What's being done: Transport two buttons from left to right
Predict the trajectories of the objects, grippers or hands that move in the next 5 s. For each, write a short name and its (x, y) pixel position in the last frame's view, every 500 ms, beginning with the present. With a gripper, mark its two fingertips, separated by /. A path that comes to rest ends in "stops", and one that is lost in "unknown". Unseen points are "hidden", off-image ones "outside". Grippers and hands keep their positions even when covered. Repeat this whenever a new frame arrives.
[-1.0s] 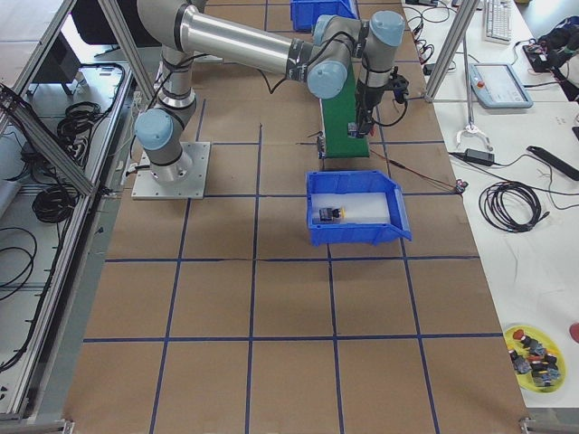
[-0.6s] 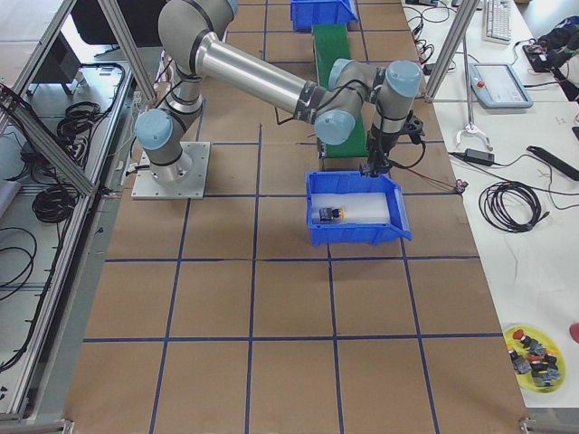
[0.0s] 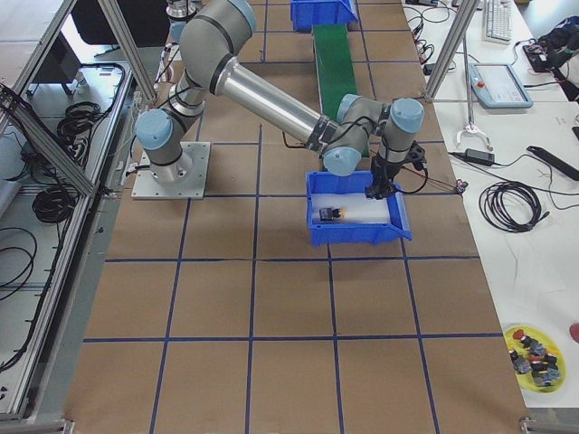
red-capped push button: (377, 192) (373, 203) (370, 207) stops
robot's right gripper: (375, 191)/(379, 201) (370, 201)/(374, 211) (363, 206)/(367, 216) (363, 200)/(369, 217) (368, 176)/(376, 198) (360, 120)/(365, 141) (343, 55)/(348, 72) (320, 45)/(326, 60) (309, 42)/(313, 57) (298, 43)/(302, 59) (294, 49)/(297, 65)

